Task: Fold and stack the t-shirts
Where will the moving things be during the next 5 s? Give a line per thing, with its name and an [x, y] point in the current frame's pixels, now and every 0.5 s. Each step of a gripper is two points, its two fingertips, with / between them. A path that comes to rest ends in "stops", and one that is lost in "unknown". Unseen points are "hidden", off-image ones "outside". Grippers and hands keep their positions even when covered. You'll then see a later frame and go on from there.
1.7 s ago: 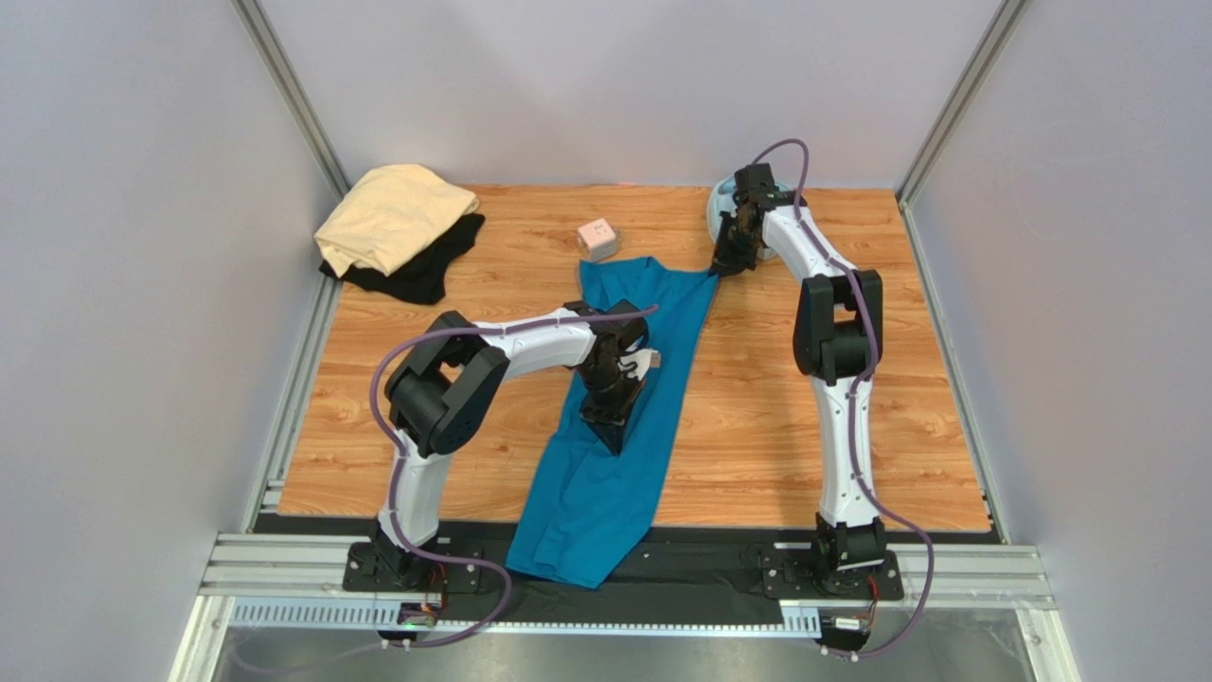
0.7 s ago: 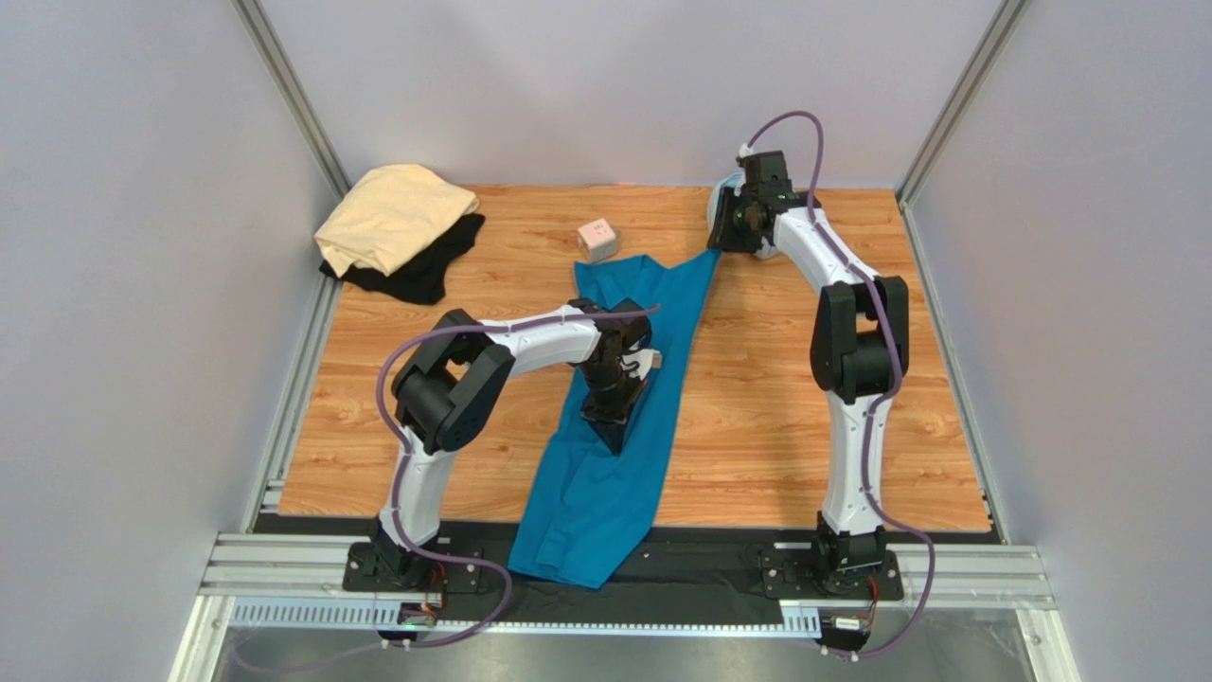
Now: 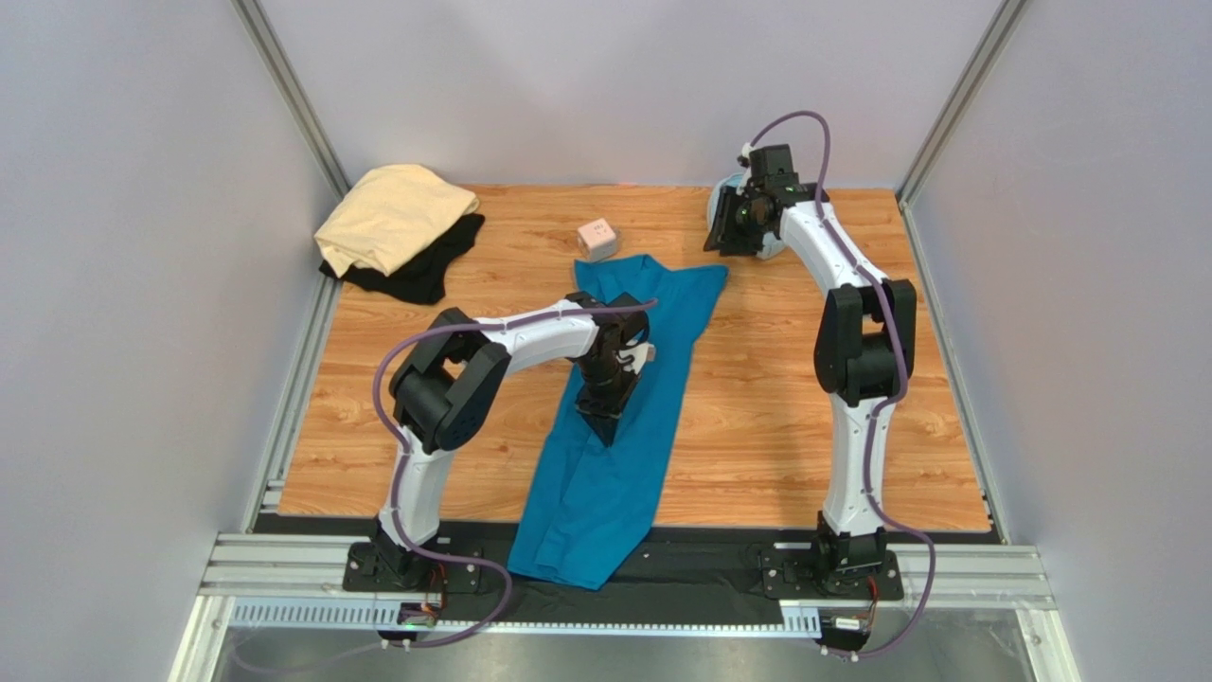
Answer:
teal t-shirt: [614, 419] [614, 419] [614, 419] [619, 407] [624, 387] [623, 375] stops
small pink cube: [597, 239] [597, 239] [597, 239] [598, 236] [596, 223] stops
robot's left gripper: [610, 443]/[610, 443] [582, 395]/[582, 395] [588, 346]/[588, 346] [604, 325]/[604, 325] [613, 302]/[614, 302] [573, 275]/[573, 275] [576, 285]/[576, 285] [541, 362]/[550, 359] [537, 451]/[547, 445] [537, 465]/[547, 460] [539, 475]/[549, 469]
robot's right gripper: [707, 248]/[721, 252] [683, 297]/[696, 301] [681, 295]/[695, 299] [674, 280]/[688, 283] [675, 255]/[691, 261] [667, 242]/[683, 248] [654, 205]/[665, 216] [658, 363]/[680, 371] [677, 482]/[704, 487] [655, 518]/[685, 520] [637, 507]/[670, 508]

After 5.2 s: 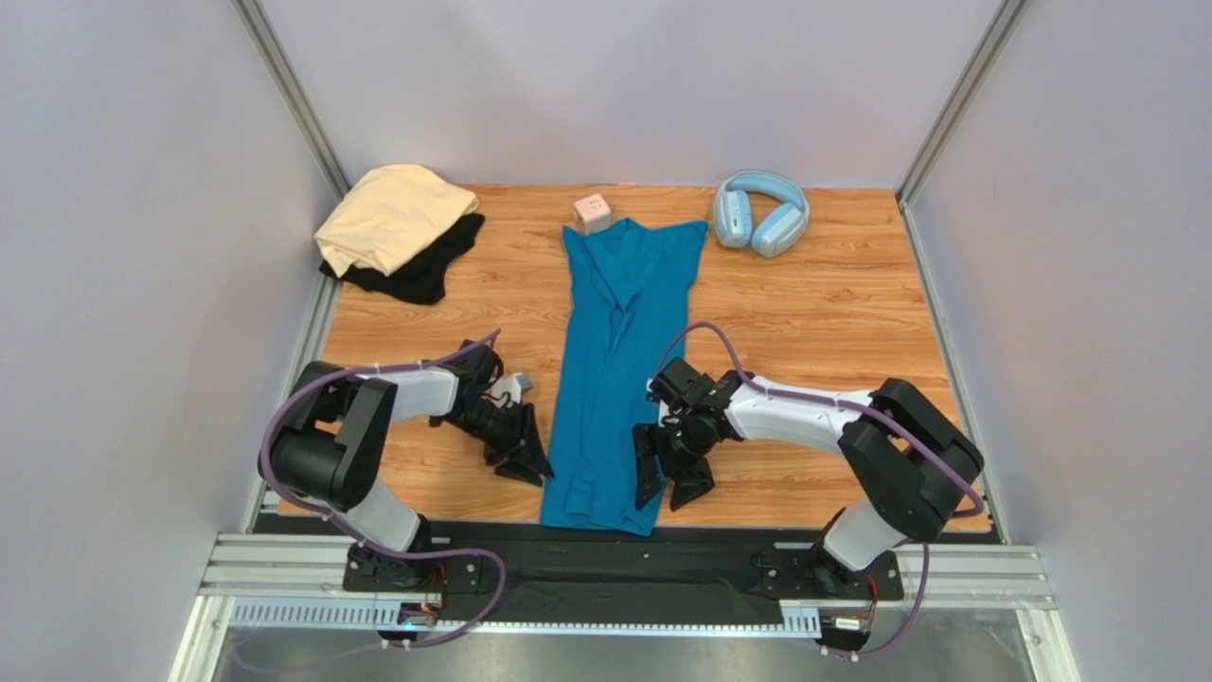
teal t-shirt: [621, 373] [621, 373] [621, 373] [621, 373] [621, 370] [623, 338] [626, 318] stops
robot's left gripper: [543, 482]/[553, 476] [549, 500]/[560, 494] [549, 502]/[560, 495] [552, 500]/[553, 500] [553, 499]/[553, 499] [574, 414]/[574, 414] [584, 352]/[584, 352] [587, 328]/[587, 328] [586, 329]/[589, 328] [579, 294]/[584, 293] [569, 317]/[574, 315]
robot's right gripper: [637, 508]/[670, 508] [637, 497]/[669, 496] [631, 508]/[661, 509] [635, 525]/[647, 525] [644, 518]/[644, 518] [637, 454]/[637, 454] [655, 377]/[655, 377] [656, 357]/[656, 357] [663, 352]/[673, 352] [670, 313]/[684, 316] [694, 288]/[709, 291]

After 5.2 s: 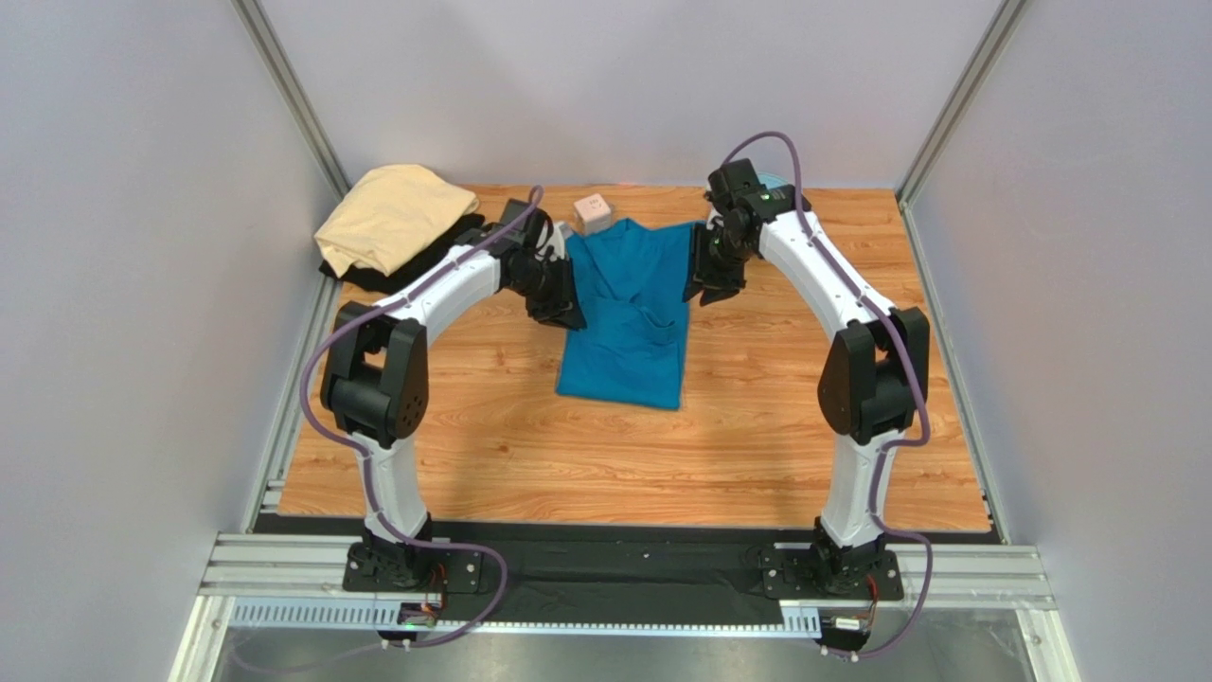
teal t-shirt: [627, 313] [627, 313] [627, 316] [626, 322] [628, 334] [637, 355] [646, 375] [646, 375] [646, 375] [645, 377] [646, 385]
robot's left gripper: [581, 328]/[586, 326] [604, 357]/[607, 357] [600, 386]/[602, 385] [594, 389]/[598, 388] [600, 377]/[601, 377] [580, 433]/[580, 433] [565, 434]/[578, 433] [557, 448]/[571, 443] [562, 456]/[575, 451] [569, 460]/[581, 454] [579, 467]/[586, 464]
robot's right gripper: [685, 300]/[700, 302] [631, 356]/[641, 356] [673, 322]/[683, 323] [664, 307]/[678, 308] [651, 385]/[662, 384] [675, 437]/[687, 435] [666, 409]/[685, 406] [692, 448]/[725, 451] [680, 454]/[711, 458] [675, 458]/[706, 465] [651, 485]/[680, 492]

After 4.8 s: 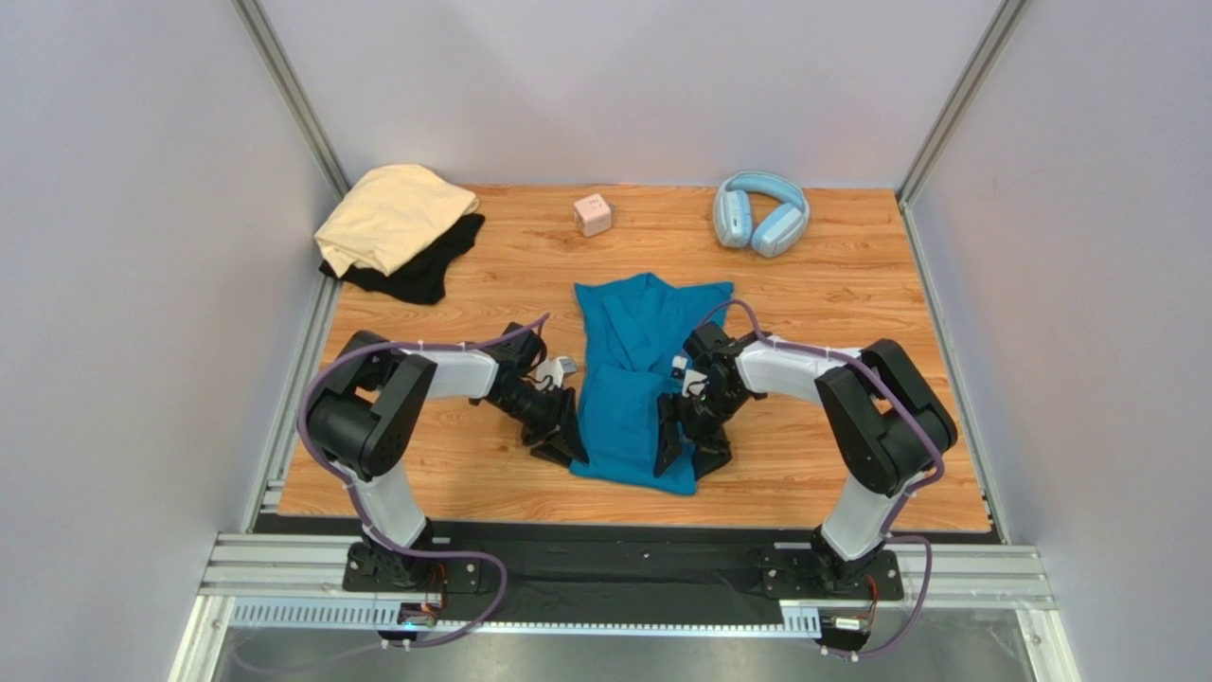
teal t-shirt: [644, 381] [648, 388] [648, 388] [647, 389] [646, 390] [641, 378] [643, 346] [650, 332] [656, 315] [657, 306] [657, 305]
robot's left gripper: [577, 467]/[588, 462] [581, 466]/[581, 466] [581, 467]/[581, 467] [576, 472]/[582, 470] [577, 473]/[577, 473] [571, 468]/[571, 468] [577, 394]/[577, 394] [595, 313]/[595, 313] [608, 293]/[608, 293] [598, 274]/[609, 274] [573, 243]/[585, 243]
robot's right gripper: [656, 476]/[686, 483] [666, 494]/[669, 495] [664, 491]/[686, 493] [677, 497]/[705, 499] [674, 509]/[678, 510] [677, 490]/[677, 490] [680, 414]/[680, 414] [695, 351]/[695, 351] [707, 315]/[707, 315] [706, 308]/[716, 308] [709, 255]/[725, 256]

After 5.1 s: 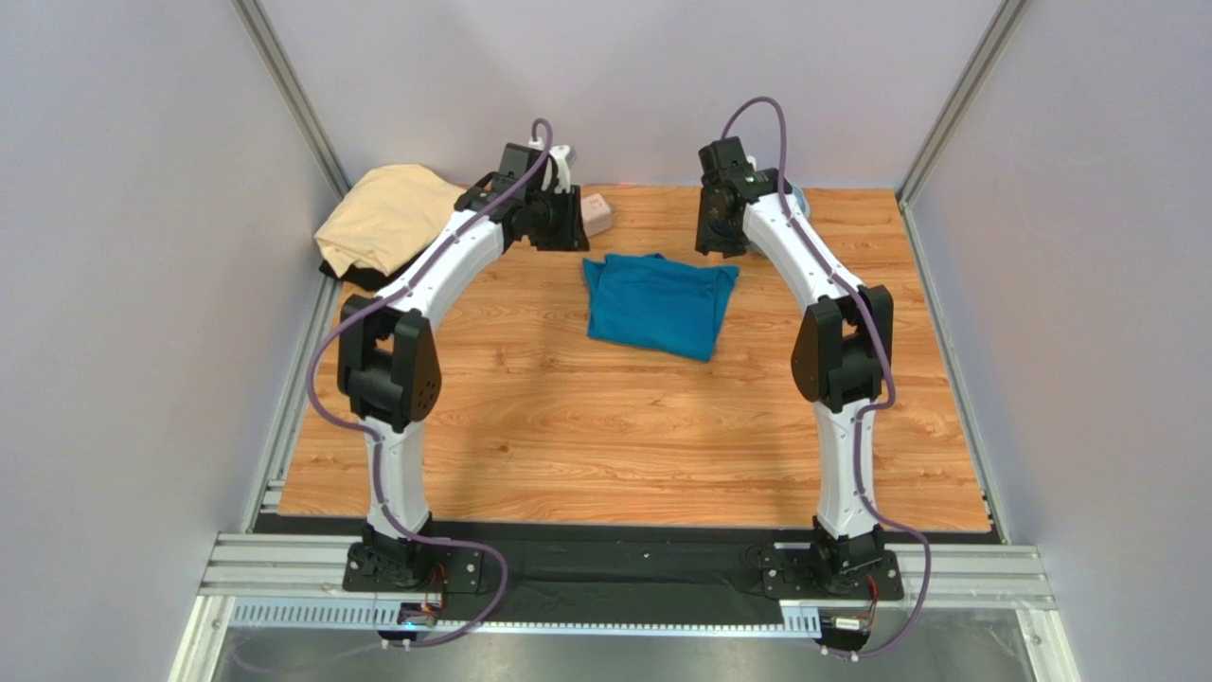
robot's left gripper: [579, 248]/[590, 248] [628, 317]/[637, 318] [623, 335]/[631, 336] [608, 348]/[616, 350] [607, 275]/[617, 277] [613, 300]/[622, 301] [593, 305]/[603, 305] [561, 299]/[573, 298] [566, 335]/[579, 330] [588, 350]/[596, 341] [579, 346]/[590, 336]
robot's right gripper: [707, 253]/[724, 254] [672, 283]/[689, 283] [680, 275]/[696, 276] [688, 276]/[703, 278] [677, 261]/[694, 263] [665, 325]/[680, 326] [682, 339]/[701, 340] [701, 319]/[732, 325] [700, 334]/[729, 345] stops

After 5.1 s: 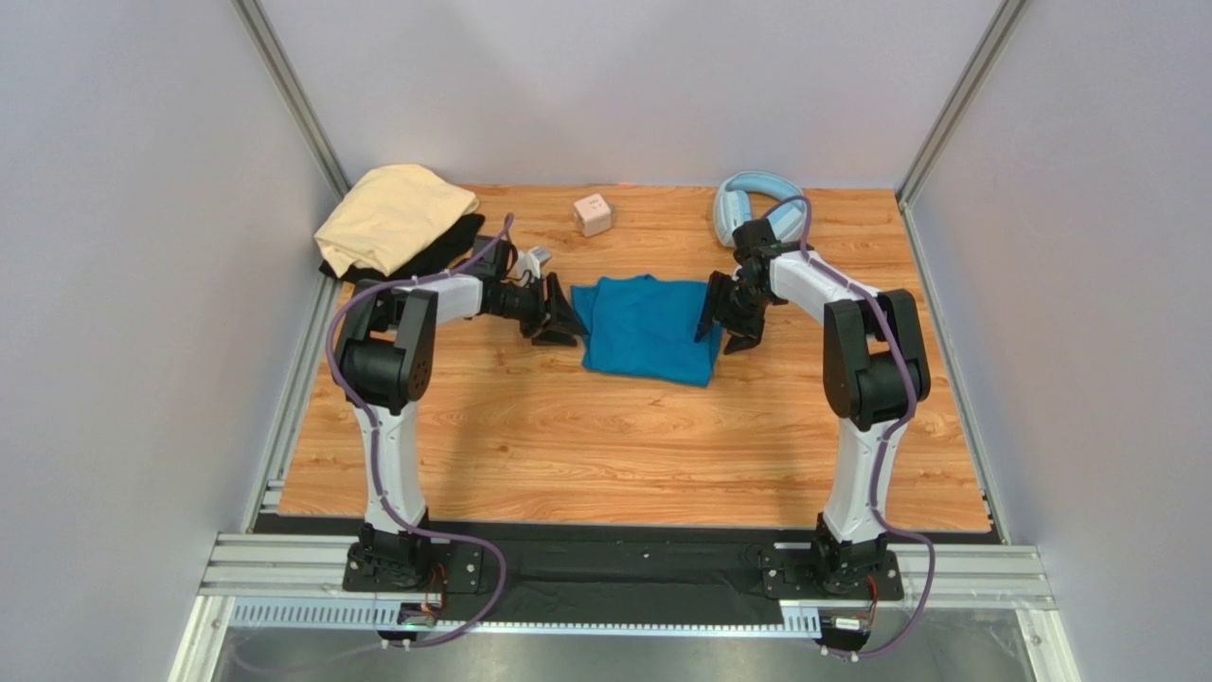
teal t-shirt: [650, 328] [650, 328] [650, 328] [656, 330] [668, 335] [682, 335] [723, 333] [769, 330] [810, 330] [806, 322] [803, 322]
robot's left gripper: [577, 343]/[588, 333] [578, 336]/[589, 326] [583, 334]/[595, 324] [591, 336]/[603, 325] [618, 347]/[631, 338] [626, 347]/[639, 340] [671, 352]/[686, 346] [710, 342]/[728, 336] [759, 349]/[776, 343] [747, 329]/[764, 322] [718, 341]/[739, 334]
robot's right gripper: [696, 340]/[724, 351] [696, 340]/[724, 351] [694, 340]/[722, 351] [694, 340]/[721, 351] [693, 340]/[721, 351] [702, 329]/[730, 339] [739, 284]/[771, 295] [756, 300]/[789, 313] [760, 318]/[793, 330] [766, 332]/[800, 344] [761, 333]/[795, 346]

